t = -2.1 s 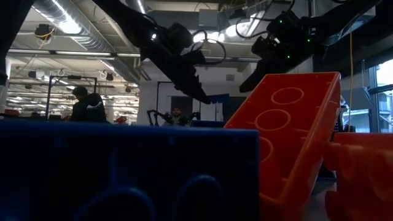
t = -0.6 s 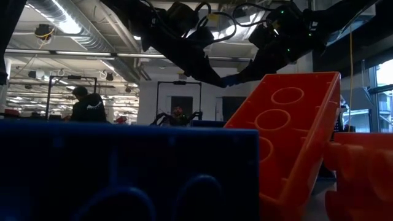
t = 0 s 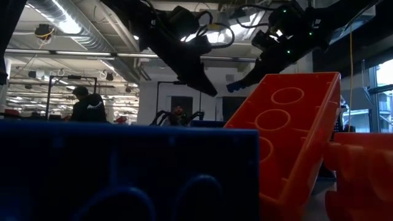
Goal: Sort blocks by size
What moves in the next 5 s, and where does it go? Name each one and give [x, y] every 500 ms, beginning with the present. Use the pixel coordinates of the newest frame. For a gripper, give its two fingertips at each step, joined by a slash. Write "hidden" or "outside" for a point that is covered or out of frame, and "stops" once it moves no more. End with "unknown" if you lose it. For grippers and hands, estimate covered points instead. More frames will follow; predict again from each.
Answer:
robot's left gripper: [214, 95]/[215, 95] [205, 104]/[206, 103] [206, 104]/[206, 103] [206, 104]/[207, 103] [207, 103]/[208, 102] [208, 102]/[208, 102] [206, 103]/[207, 102] [204, 103]/[210, 103] [199, 111]/[205, 111] [200, 128]/[207, 127] [196, 133]/[203, 131]
robot's right gripper: [239, 85]/[240, 86] [270, 94]/[274, 92] [299, 108]/[306, 105] [301, 109]/[308, 106] [303, 116]/[310, 113] [299, 118]/[311, 113] [281, 109]/[294, 107] [263, 100]/[274, 101] stops

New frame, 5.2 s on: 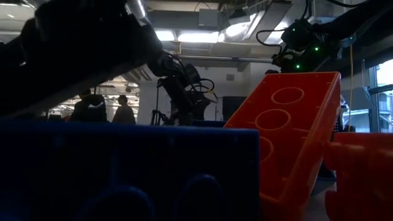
large blue brick: [126, 175] [126, 175] [126, 175] [126, 175] [136, 175] [187, 173] stops
large orange brick: [278, 139] [278, 139] [278, 139] [278, 139] [282, 141] [304, 150] [313, 171] stops
robot's left gripper: [198, 132]/[205, 130] [205, 131]/[209, 130] [205, 129]/[205, 129] [206, 131]/[206, 131] [208, 131]/[208, 131] [200, 136]/[200, 136] [194, 134]/[194, 134] [202, 96]/[202, 96] [181, 82]/[181, 82] [184, 52]/[184, 52] [181, 55]/[181, 55]
robot's right gripper: [264, 100]/[274, 101] [264, 101]/[275, 102] [265, 103]/[276, 103] [265, 103]/[276, 103] [265, 103]/[276, 103] [265, 103]/[276, 103] [265, 103]/[276, 103] [263, 102]/[272, 103] [248, 94]/[256, 96] [221, 103]/[231, 105] [215, 121]/[228, 122]

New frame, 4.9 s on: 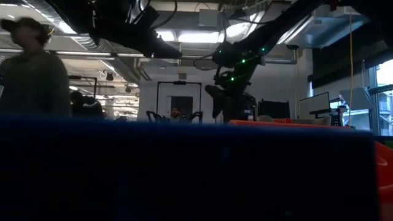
small blue brick: hidden hidden hidden hidden hidden hidden hidden hidden hidden [249, 84] [280, 83]
beige tray: [294, 127] [294, 127] [295, 118] [297, 119] [300, 123] [301, 126] stops
robot's right gripper: [214, 118]/[228, 119] [219, 129]/[232, 130] [218, 135]/[231, 137] [219, 137]/[232, 138] [218, 131]/[231, 132] [220, 131]/[233, 131] [221, 137]/[234, 137] [223, 140]/[230, 141] [226, 122]/[232, 122] [246, 84]/[252, 85] [280, 85]/[286, 84]

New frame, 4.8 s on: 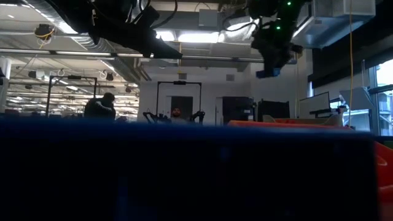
small blue brick: [268, 73] [294, 95] [309, 119] hidden hidden hidden hidden hidden hidden hidden hidden
robot's right gripper: [267, 77]/[273, 76] [294, 99]/[300, 97] [310, 122]/[316, 119] [307, 123]/[315, 120] [288, 119]/[298, 117] [288, 122]/[297, 120] [291, 119]/[300, 117] [294, 106]/[303, 106] [299, 126]/[304, 125] [298, 134]/[303, 130] [294, 132]/[299, 129]

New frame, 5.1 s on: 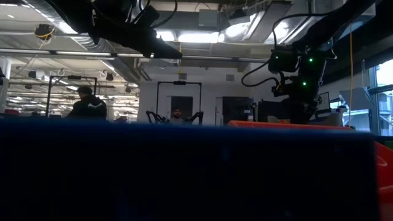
robot's right gripper: [293, 132]/[299, 129] [276, 121]/[283, 121] [238, 98]/[246, 102] [217, 108]/[226, 112] [207, 125]/[216, 126] [208, 134]/[218, 134] [216, 135]/[225, 135] [215, 134]/[225, 134] [212, 141]/[222, 141] [218, 139]/[224, 139] [237, 108]/[242, 107]

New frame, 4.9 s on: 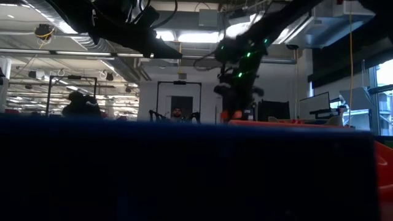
small orange brick: [232, 115] [264, 102] [296, 90] [309, 118] [310, 122] stops
robot's left gripper: [181, 56]/[181, 56] [181, 56]/[181, 56] [182, 56]/[182, 56] [182, 56]/[182, 56] [183, 54]/[183, 54] [187, 45]/[188, 44] [178, 53]/[174, 49] [161, 42]/[145, 28] [169, 98]/[144, 93] [168, 138]/[137, 142] [167, 153]/[145, 156]
robot's right gripper: [231, 116]/[236, 116] [268, 86]/[273, 84] [296, 93]/[302, 90] [307, 109]/[314, 104] [278, 104]/[287, 103] [244, 82]/[249, 85] [254, 64]/[249, 73] [281, 34]/[266, 52] [296, 42]/[276, 58] [291, 43]/[274, 59] [291, 45]/[274, 60]

